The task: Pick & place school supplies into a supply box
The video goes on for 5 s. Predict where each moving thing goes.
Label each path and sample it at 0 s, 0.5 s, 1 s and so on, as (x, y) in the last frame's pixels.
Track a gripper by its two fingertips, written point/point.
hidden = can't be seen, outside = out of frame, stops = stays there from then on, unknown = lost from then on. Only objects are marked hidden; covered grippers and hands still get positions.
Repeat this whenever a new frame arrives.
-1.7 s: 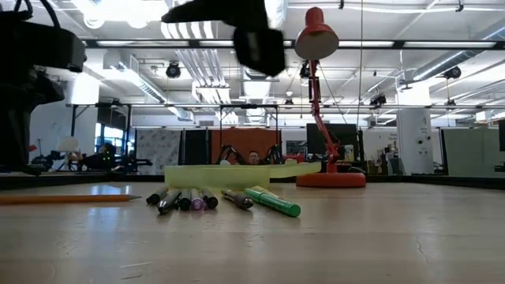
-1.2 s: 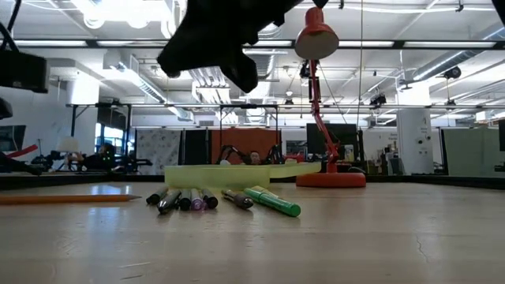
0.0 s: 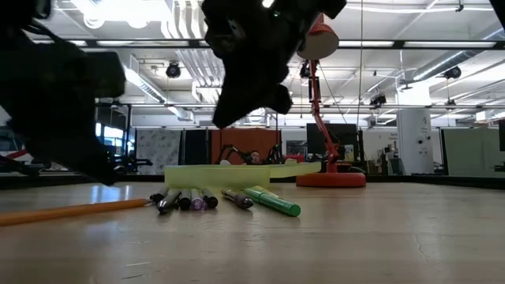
orange pencil: (67, 211) (75, 218) (81, 224) (83, 228) (85, 233) (85, 234) (86, 233) (90, 231) (100, 229) (109, 226) (109, 226)
black pen: (160, 196) (172, 197) (178, 198) stops
black pen: (169, 202) (189, 201) (200, 201) stops
black pen with white lettering: (185, 200) (200, 200) (209, 200) stops
lilac pen: (197, 200) (213, 200) (222, 200) stops
gray pen with black cap: (209, 198) (225, 198) (234, 198) stops
dark red pen: (238, 199) (245, 199) (249, 200) stops
robot's left gripper: (113, 182)/(113, 182) (164, 209)/(164, 209) (45, 247)/(45, 247) (17, 192)/(17, 192) outside outside outside outside (24, 237)/(24, 237) (37, 232)/(37, 232) (38, 231)/(38, 231)
robot's right gripper: (216, 123)/(218, 125) (238, 125)/(240, 126) (241, 123)/(242, 125) (188, 101)/(191, 106) (172, 146)/(175, 149) (192, 164)/(195, 167) (198, 167)/(201, 170) (192, 185)/(195, 187) (183, 168)/(187, 171) (195, 197)/(200, 200) (197, 200)/(204, 205)

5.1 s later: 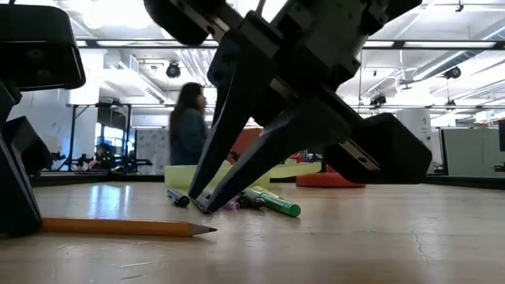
orange pencil: (109, 226) (108, 224) (107, 222) (100, 224) (98, 224) (98, 224) (98, 224) (94, 218) (94, 207) (100, 197) (103, 196)
robot's left gripper: (38, 231)/(38, 231) (35, 235)/(35, 235) (33, 235)/(33, 235) (27, 239)/(27, 239) (22, 243)/(22, 243) (14, 247)/(14, 247) (14, 247)/(14, 247) (12, 249)/(12, 249) (2, 175)/(2, 175) (53, 80)/(53, 80) (45, 130)/(8, 131)
robot's right gripper: (195, 200)/(202, 205) (184, 193)/(190, 197) (191, 212)/(198, 217) (186, 198)/(192, 202) (153, 174)/(159, 179) (145, 193)/(152, 199) (164, 205)/(171, 210) (161, 218)/(168, 223) (160, 230)/(167, 235) (163, 231)/(169, 236) (164, 233)/(171, 238)

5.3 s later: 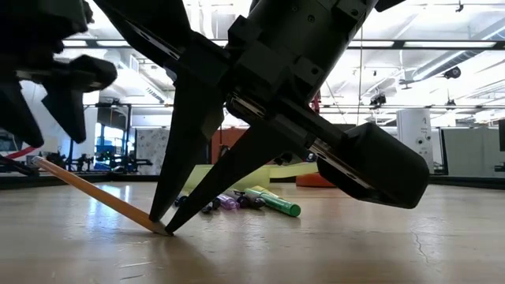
orange pencil: (103, 196) (103, 196) (103, 196) (101, 195) (99, 166) (134, 109) (188, 102) (203, 136) (223, 149) hidden hidden
robot's left gripper: (78, 141)/(42, 144) (60, 149)/(14, 150) (51, 185)/(26, 189) (42, 178)/(30, 180) (29, 183)/(27, 183) (106, 103)/(106, 102) (176, 98)/(177, 97) (200, 133)/(201, 131) (220, 144)/(221, 143) (219, 147)/(222, 142) (228, 141)/(234, 130)
robot's right gripper: (164, 234)/(171, 239) (164, 234)/(171, 239) (164, 234)/(170, 239) (163, 234)/(170, 239) (208, 142)/(215, 147) (363, 61)/(367, 62) (349, 66)/(353, 68) (350, 69)/(354, 70) (360, 66)/(364, 67) (365, 67)/(369, 69) (362, 70)/(366, 71)

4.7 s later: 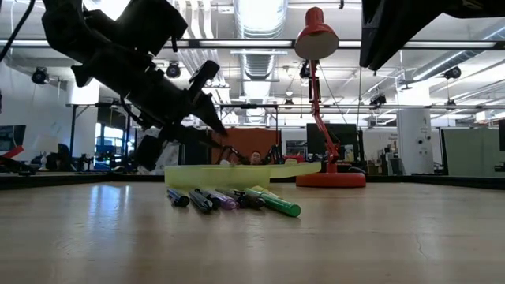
yellow highlighter: (264, 193) (264, 193) (264, 193) (264, 193) (264, 193) (264, 193) (274, 193) (300, 191) (242, 108) hidden hidden
robot's left gripper: (221, 146)/(225, 138) (233, 129)/(239, 118) (216, 156)/(224, 147) (210, 161)/(219, 153) (208, 51)/(212, 37) (165, 31)/(168, 17) (165, 30)/(168, 16) (164, 32)/(167, 18) (153, 27)/(156, 12) (137, 12)/outside (126, 61)/(128, 44)
robot's right gripper: (366, 68)/(369, 69) (362, 70)/(366, 71) (363, 70)/(366, 71) (366, 71)/(370, 72) (326, 105)/(330, 106) (276, 156)/(297, 158) (258, 203)/(278, 202) (282, 203)/(283, 202) (230, 95)/(231, 96) (219, 140)/(225, 143) (216, 113)/(228, 121)

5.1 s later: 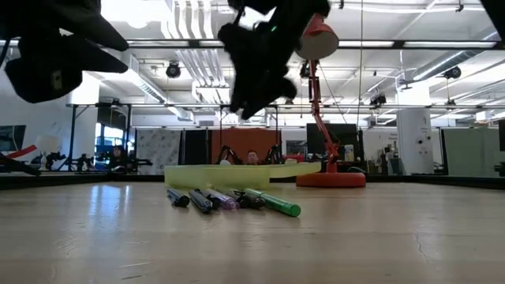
black pen: (178, 198) (178, 198) (178, 198) (178, 198) (178, 198) (174, 191) (153, 176) (211, 92) (193, 133) hidden hidden
black pen: (200, 201) (200, 201) (200, 201) (200, 201) (199, 201) (208, 198) (197, 197) (188, 199) stops
lilac pen: (222, 200) (222, 200) (222, 200) (222, 200) (222, 200) (248, 197) (266, 195) stops
gray pen with black cap: (234, 198) (234, 198) (234, 198) (234, 198) (234, 198) (253, 195) (265, 192) stops
dark red pen: (249, 200) (249, 200) (249, 200) (249, 200) (249, 200) (272, 196) (287, 193) stops
green marker: (272, 202) (272, 202) (272, 202) (272, 202) (272, 202) (305, 196) (321, 191) stops
robot's left gripper: (126, 66)/(127, 50) (151, 83)/(144, 72) (170, 137)/(158, 136) (184, 160)/(159, 166) (187, 191)/(165, 197) (165, 203)/(156, 205) (136, 185)/(134, 185) (197, 107)/(196, 106) (187, 137)/(186, 138) (204, 154)/(200, 156) (201, 97)/(200, 97)
robot's right gripper: (232, 112)/(242, 118) (327, 101)/(332, 103) (409, 89)/(413, 88) (435, 90)/(438, 88) (437, 102)/(439, 98) (437, 102)/(439, 98) (438, 104)/(439, 100) (432, 104)/(434, 100) (429, 96)/(437, 94) (424, 95)/(431, 94) (352, 100)/(357, 103)

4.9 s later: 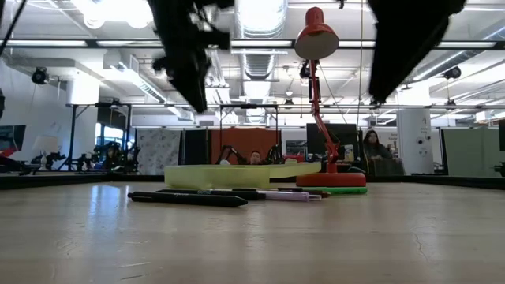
black pen: (188, 199) (188, 199) (188, 199) (188, 199) (215, 188) (229, 147) hidden hidden hidden hidden hidden
black pen with white lettering: (211, 194) (211, 194) (211, 194) (211, 194) (211, 194) (211, 194) (211, 194) (211, 194) (211, 194) (209, 184) (199, 131)
green marker: (321, 191) (321, 191) (321, 191) (321, 191) (321, 191) (321, 191) (321, 191) (321, 191) (321, 191) (323, 191) (333, 191)
robot's left gripper: (203, 113)/(201, 115) (152, 75)/(145, 72) (82, 99)/(72, 94) (84, 95)/(76, 90) (56, 99)/(46, 95) (7, 114)/outside (54, 102)/(48, 96) (163, 147)/(156, 148) (188, 163)/(180, 163) (181, 215)/(176, 217) (170, 140)/(169, 140)
robot's right gripper: (373, 96)/(377, 99) (243, 84)/(252, 97) (205, 143)/(217, 147) (188, 206)/(202, 201) (225, 228)/(226, 228) (225, 135)/(226, 135) (211, 147)/(225, 153) (285, 81)/(294, 83) (325, 77)/(337, 80) stops

